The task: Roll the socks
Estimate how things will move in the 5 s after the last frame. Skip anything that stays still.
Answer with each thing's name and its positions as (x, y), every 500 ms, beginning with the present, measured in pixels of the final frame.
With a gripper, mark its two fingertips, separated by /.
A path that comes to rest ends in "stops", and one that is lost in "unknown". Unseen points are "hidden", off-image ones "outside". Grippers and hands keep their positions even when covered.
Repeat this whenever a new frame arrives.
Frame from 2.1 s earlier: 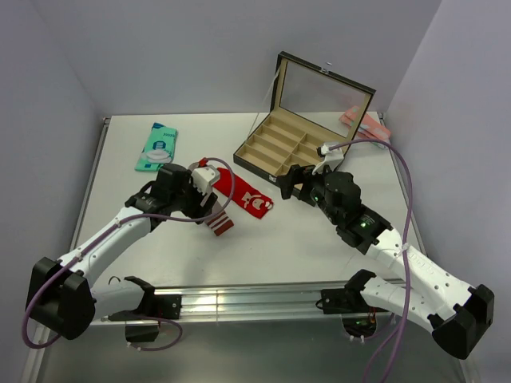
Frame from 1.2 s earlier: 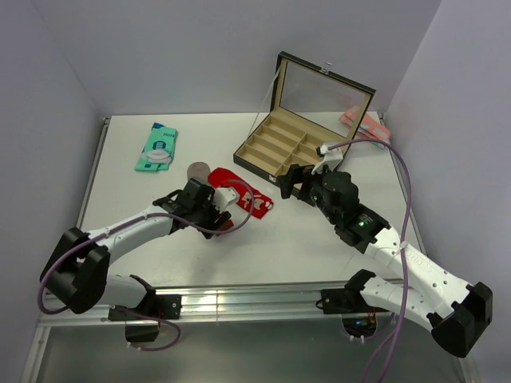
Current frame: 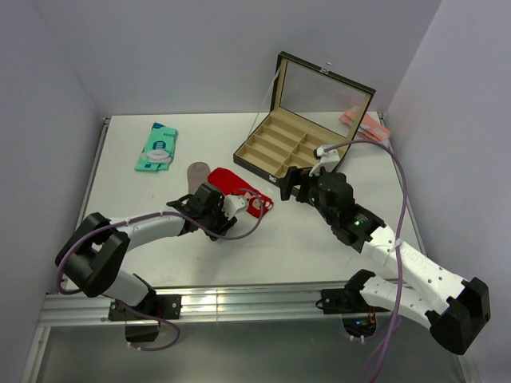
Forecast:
brown sock with striped cuff: (208, 199) (207, 201) (205, 205) (201, 214) (199, 214) stops
robot's left gripper: (219, 225)/(225, 233) (220, 229)/(220, 229) (208, 236)/(208, 236) (200, 247)/(200, 247) (194, 247)/(194, 247) (194, 247)/(194, 247) (194, 247)/(194, 247) (194, 247)/(194, 247) (194, 241)/(195, 243) (187, 223)/(189, 225) (186, 220)/(188, 221)
robot's right gripper: (280, 179)/(306, 176) (278, 180)/(303, 176) (255, 203)/(274, 192) (225, 238)/(237, 221) (200, 251)/(209, 231) (200, 258)/(209, 237) (200, 249)/(209, 231) (200, 245)/(204, 237) (201, 244)/(201, 244) (202, 247)/(202, 247) (201, 249)/(201, 249)

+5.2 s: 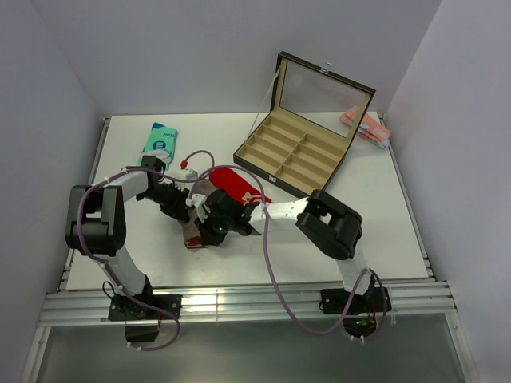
robot's left gripper: (187, 219)/(189, 220) (184, 211)/(188, 213) (164, 195)/(170, 198) (167, 206)/(173, 214) (183, 228)/(187, 241) (185, 222)/(189, 234) (183, 225)/(186, 233) (186, 230)/(186, 231) stops
robot's right gripper: (202, 243)/(202, 243) (199, 244)/(199, 244) (198, 245)/(198, 245) (199, 239)/(199, 239) (199, 236)/(199, 236) (198, 236)/(198, 236) (198, 237)/(198, 237) (198, 236)/(198, 236) (207, 235)/(214, 234) (209, 240)/(216, 235) (194, 245)/(200, 237)

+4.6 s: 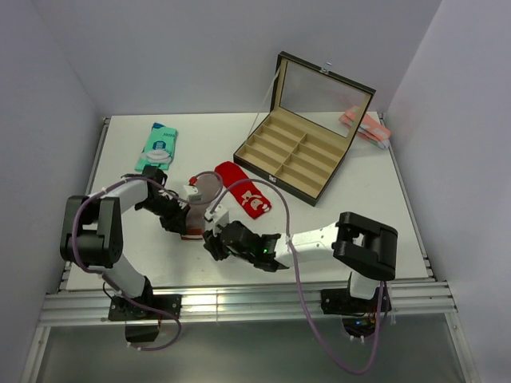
brown sock with striped cuff: (201, 206) (200, 207) (199, 213) (199, 214) (198, 217) (199, 218) (201, 220) (198, 217) (200, 216) stops
robot's left gripper: (186, 232)/(186, 232) (186, 237)/(186, 237) (183, 246)/(183, 246) (183, 246)/(183, 247) (182, 250)/(182, 250) (184, 245)/(185, 246) (182, 210)/(184, 211) (165, 194)/(169, 198) (181, 218)/(185, 229) (187, 229)/(190, 240) (190, 236)/(191, 238)
robot's right gripper: (204, 244)/(211, 238) (191, 247)/(197, 238) (193, 253)/(197, 243) (193, 256)/(197, 244) (189, 255)/(193, 244) (191, 254)/(192, 251) (195, 255)/(196, 252) (194, 243)/(195, 242) stops

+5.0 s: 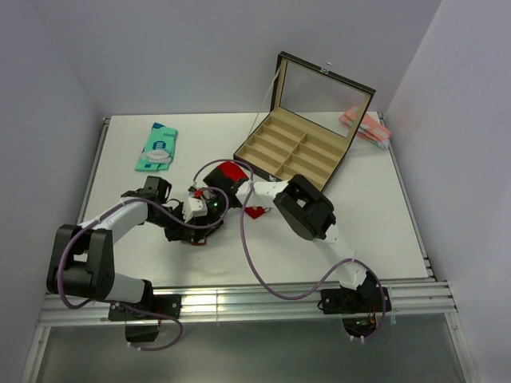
brown sock with striped cuff: (201, 214) (205, 211) (206, 211) (203, 216) (201, 222) (201, 224) (200, 225) (197, 229) (195, 231) (196, 229) (196, 227)
robot's left gripper: (190, 236)/(191, 238) (194, 236)/(194, 236) (194, 235)/(194, 235) (192, 242)/(192, 242) (186, 253)/(186, 253) (185, 254)/(185, 254) (186, 248)/(186, 249) (181, 208)/(183, 210) (165, 202)/(169, 206) (182, 223)/(185, 233) (185, 234)/(187, 245)
robot's right gripper: (196, 242)/(197, 242) (201, 237)/(209, 236) (224, 234)/(231, 232) (202, 243)/(209, 234) (195, 258)/(200, 247) (191, 263)/(196, 250) (192, 258)/(193, 254) (196, 255)/(197, 252) (192, 251)/(193, 249) (193, 246)/(195, 246) (193, 246)/(195, 246)

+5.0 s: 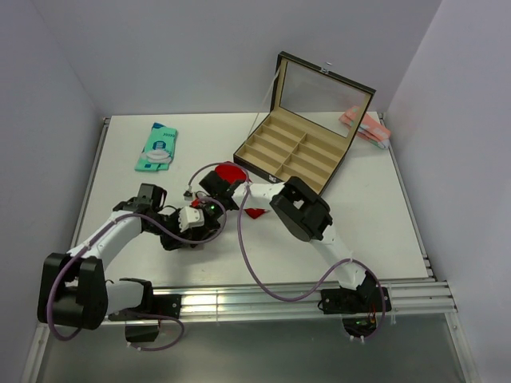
brown sock with striped cuff: (196, 227) (196, 225) (197, 223) (198, 220) (198, 221) (197, 221) (196, 223) (195, 231) (189, 241) stops
robot's left gripper: (185, 235)/(187, 246) (188, 242)/(188, 242) (189, 240)/(189, 240) (189, 239)/(189, 239) (189, 241)/(189, 241) (188, 244)/(188, 244) (187, 241)/(189, 242) (187, 213)/(189, 215) (173, 195)/(175, 197) (167, 197)/(172, 203) (179, 228)/(182, 238)
robot's right gripper: (193, 246)/(195, 246) (193, 246)/(196, 246) (207, 242)/(215, 241) (202, 247)/(210, 238) (192, 250)/(199, 237) (192, 250)/(196, 239) (195, 247)/(196, 245) (196, 258)/(197, 255) (196, 255)/(196, 253) (196, 251)/(197, 251) (196, 249)/(198, 249)

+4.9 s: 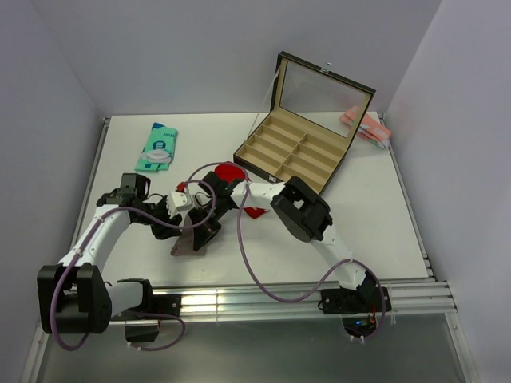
brown sock with striped cuff: (189, 237) (190, 235) (190, 235) (191, 234) (193, 231) (196, 229) (198, 227) (199, 224) (200, 222) (199, 222) (197, 209)
robot's left gripper: (178, 223)/(181, 233) (182, 238)/(184, 247) (185, 240)/(186, 246) (186, 245)/(186, 245) (187, 241)/(187, 241) (192, 239)/(192, 239) (194, 239)/(194, 239) (195, 238)/(195, 238) (200, 210)/(202, 212) (173, 179)/(176, 182) (182, 201)/(188, 212)
robot's right gripper: (197, 250)/(198, 249) (196, 249)/(197, 249) (196, 249)/(197, 249) (196, 248)/(200, 247) (222, 238)/(229, 236) (197, 245)/(205, 234) (203, 247)/(209, 235) (203, 242)/(203, 241) (207, 235)/(208, 233) (205, 234)/(207, 232) (204, 223)/(206, 223)

